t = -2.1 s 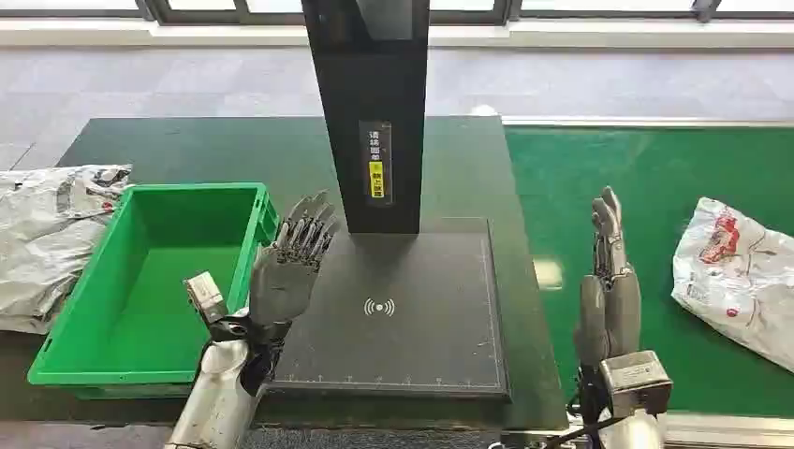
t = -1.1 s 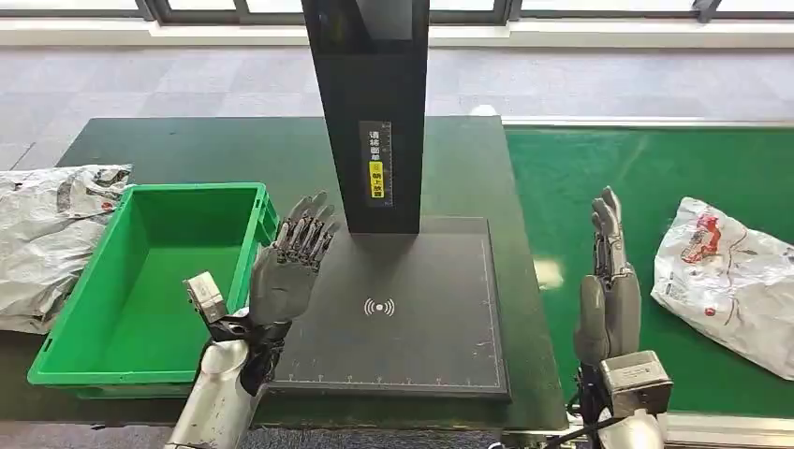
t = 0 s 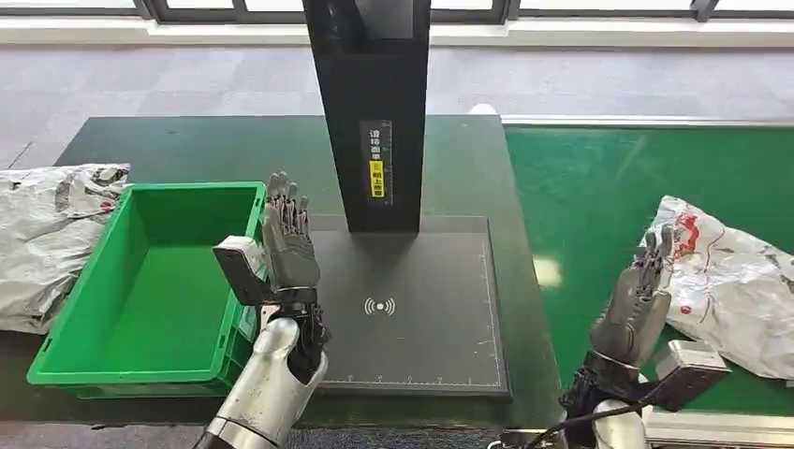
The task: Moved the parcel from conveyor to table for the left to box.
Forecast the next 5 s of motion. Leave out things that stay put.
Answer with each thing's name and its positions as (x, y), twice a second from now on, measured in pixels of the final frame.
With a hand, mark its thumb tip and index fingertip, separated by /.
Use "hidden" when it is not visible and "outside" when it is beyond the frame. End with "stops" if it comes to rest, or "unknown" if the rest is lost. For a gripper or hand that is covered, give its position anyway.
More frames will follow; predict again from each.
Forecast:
white plastic parcel with red print: (727, 287) (718, 288) (710, 289) (702, 289) (693, 289) (685, 289) (677, 289) (666, 289) (656, 288) (645, 284) (626, 269)
left robot hand: (267, 218)/(274, 175) (253, 228)/(256, 187) (250, 227)/(245, 181) (251, 230)/(245, 181) (259, 242)/(255, 196) (258, 250)/(256, 205) (258, 252)/(256, 207) (259, 252)/(256, 207) (261, 252)/(257, 206) (270, 255)/(270, 212) (282, 259)/(285, 219)
right robot hand: (659, 295)/(667, 228) (653, 286)/(723, 265) (696, 318)/(757, 287) (672, 312)/(717, 292) (658, 328)/(704, 318) (669, 340)/(722, 334) (686, 342)/(747, 326) (710, 346)/(779, 324) (720, 352)/(791, 334) (684, 353)/(741, 341) (612, 332)/(652, 317)

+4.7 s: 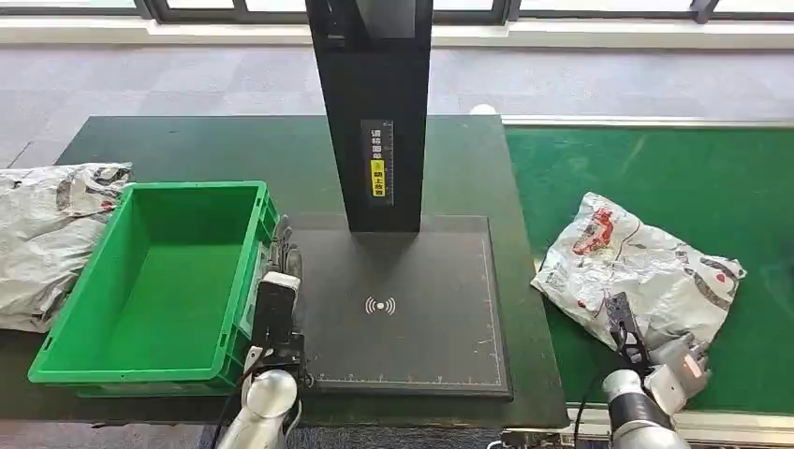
white plastic parcel with red print: (640, 280) (617, 262) (591, 254) (585, 255) (579, 257) (548, 243) (506, 234) (456, 239) (413, 243) (399, 242) (385, 242)
white plastic parcel with red print: hidden (792, 256) (785, 263) (781, 270) (777, 276) (775, 282) (773, 287) (770, 291) (767, 294) (764, 296) (760, 297)
left robot hand: (279, 258)/(283, 217) (284, 260)/(287, 221) (288, 257)/(290, 217) (277, 254)/(282, 212) (266, 251)/(275, 207) (221, 266)/(211, 214) (187, 271)/(163, 213) (185, 253)/(159, 195) (184, 237)/(157, 180) (194, 230)/(167, 173) (204, 223)/(178, 166)
right robot hand: (645, 347)/(690, 335) (591, 321)/(627, 305) (547, 294)/(574, 280) (536, 293)/(564, 274) (525, 292)/(553, 268) (529, 277)/(560, 254) (503, 268)/(535, 244) (427, 275)/(455, 242) (365, 279)/(387, 238) (357, 272)/(369, 228) (350, 264)/(351, 217)

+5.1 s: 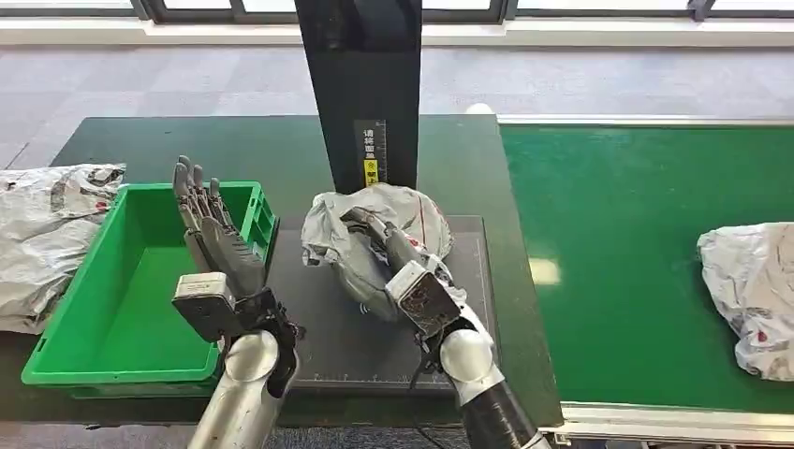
white plastic parcel with red print: (382, 242) (390, 238) (402, 248) (395, 277) (390, 300) (386, 303) (385, 300) (384, 300) (382, 301) (349, 267) (317, 233)
white plastic parcel with red print: (759, 298) (756, 298) (751, 298) (746, 298) (741, 298) (732, 298) (724, 298) (715, 298) (707, 298) (699, 298) (691, 298)
left robot hand: (206, 222)/(180, 165) (213, 220)/(189, 162) (221, 223)/(198, 167) (287, 233)/(269, 174) (346, 243)/(331, 182) (392, 317)/(388, 255) (401, 333)/(408, 277) (396, 331)/(403, 286) (390, 330)/(396, 296) (354, 309)/(351, 274) (319, 288)/(305, 252)
right robot hand: (349, 263)/(347, 215) (350, 260)/(368, 196) (377, 262)/(381, 202) (394, 279)/(417, 200) (410, 291)/(451, 199) (423, 282)/(470, 196) (423, 280)/(465, 190) (424, 280)/(465, 189) (427, 279)/(469, 189) (423, 284)/(465, 194) (420, 288)/(461, 199)

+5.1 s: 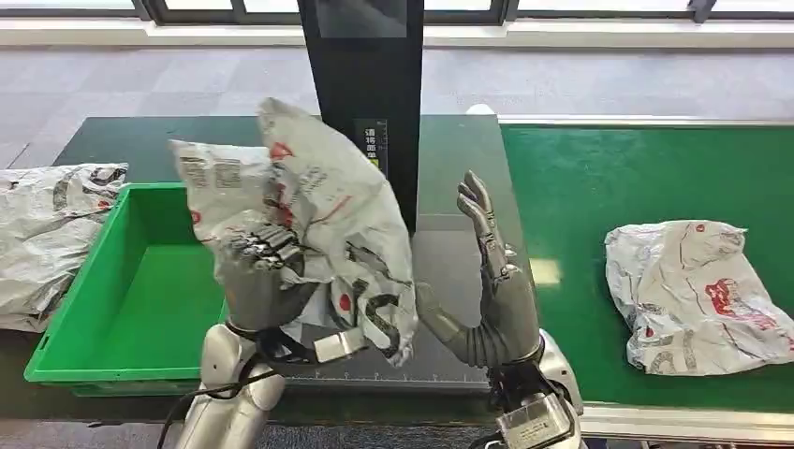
white plastic parcel with red print: (310, 226) (87, 192) (64, 201) (86, 214) (114, 217) (143, 220) (151, 224) (151, 229) (153, 233) (159, 238) (165, 242)
white plastic parcel with red print: (690, 298) (681, 298) (672, 298) (664, 298) (655, 297) (646, 297) (635, 296) (626, 296) (618, 295) (613, 293) (609, 292)
long white plastic parcel: hidden hidden hidden hidden hidden (792, 257) (789, 258) (787, 261) (785, 266) (782, 272) (779, 279)
left robot hand: (311, 284)/(296, 248) (134, 220)/(82, 208) (82, 201)/(42, 185) (107, 200)/(63, 186) (130, 199)/(81, 178) (152, 198)/(98, 170) (151, 206)/(92, 176) (143, 209)/(82, 179) (132, 210)/(74, 180) (104, 202)/(70, 166) (77, 194)/(67, 153)
right robot hand: (419, 289)/(460, 200) (426, 279)/(468, 189) (404, 276)/(436, 185) (398, 276)/(430, 185) (403, 276)/(437, 187) (409, 276)/(443, 188) (409, 277)/(442, 189) (407, 277)/(440, 189) (408, 274)/(441, 187) (422, 259)/(459, 175) (435, 245)/(476, 164)

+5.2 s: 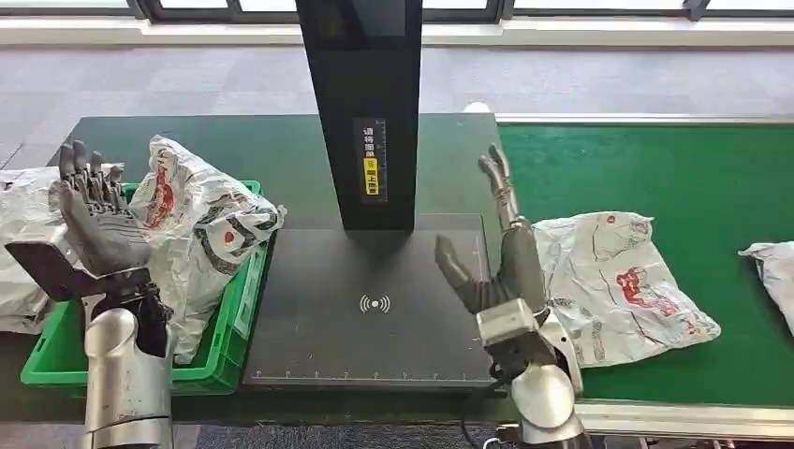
white plastic parcel with red print: (607, 291) (609, 291) (611, 291) (605, 289) (594, 284) (574, 264) (535, 243) (486, 229) (427, 241) (371, 276) (352, 290)
long white plastic parcel: (778, 282) (775, 287) (773, 292) (770, 297) (767, 302) (762, 308) (756, 313) (751, 317) (746, 320) (741, 323) (733, 324)
left robot hand: (66, 191)/(66, 148) (109, 207)/(115, 156) (153, 223)/(165, 164) (180, 229)/(195, 168) (197, 228)/(213, 169) (201, 233)/(217, 174) (200, 236)/(217, 177) (200, 236)/(217, 177) (201, 233)/(217, 176) (208, 222)/(224, 164) (210, 215)/(225, 159)
right robot hand: (440, 239)/(483, 159) (510, 260)/(555, 205) (579, 281)/(627, 252) (599, 293)/(643, 275) (586, 300)/(621, 283) (552, 282)/(579, 267) (498, 262)/(518, 245) (452, 245)/(476, 221) (408, 245)/(432, 213) (378, 272)/(397, 243) (373, 287)/(385, 258)

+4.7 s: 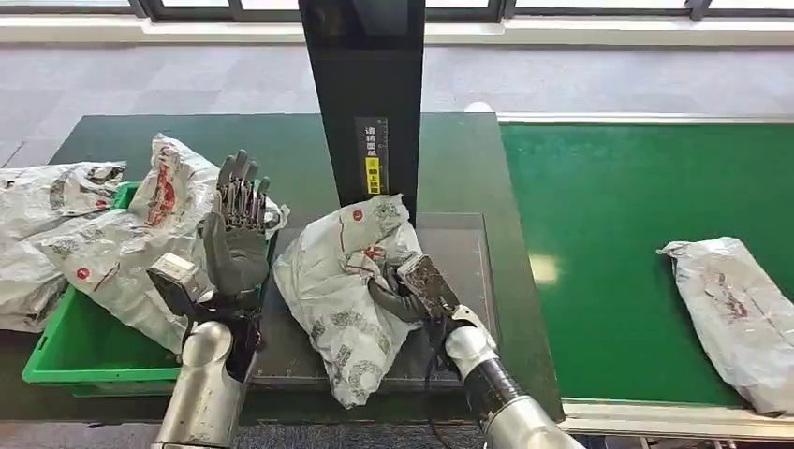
white plastic parcel with red print: (351, 291) (352, 289) (367, 280) (388, 299) (391, 306) (394, 306) (407, 312) (422, 320) (332, 274) (243, 229) (171, 192)
long white plastic parcel: (738, 324) (730, 325) (721, 325) (713, 325) (705, 325) (696, 325) (688, 325) (680, 325) (671, 325) (663, 325) (656, 325)
left robot hand: (212, 215)/(228, 158) (209, 216)/(222, 160) (199, 229)/(209, 174) (205, 237)/(217, 180) (227, 244)/(238, 183) (347, 294)/(343, 227) (386, 320)/(381, 267) (399, 337)/(396, 304) (314, 308)/(292, 281) (229, 278)/(188, 258) (161, 254)/(104, 239)
right robot hand: (371, 287)/(387, 262) (375, 287)/(384, 256) (394, 250)/(408, 201) (420, 234)/(432, 176) (424, 233)/(430, 178) (452, 213)/(459, 154) (473, 209)/(496, 139) (490, 210)/(533, 129) (499, 215)/(545, 136) (508, 220)/(557, 142) (515, 224)/(567, 148)

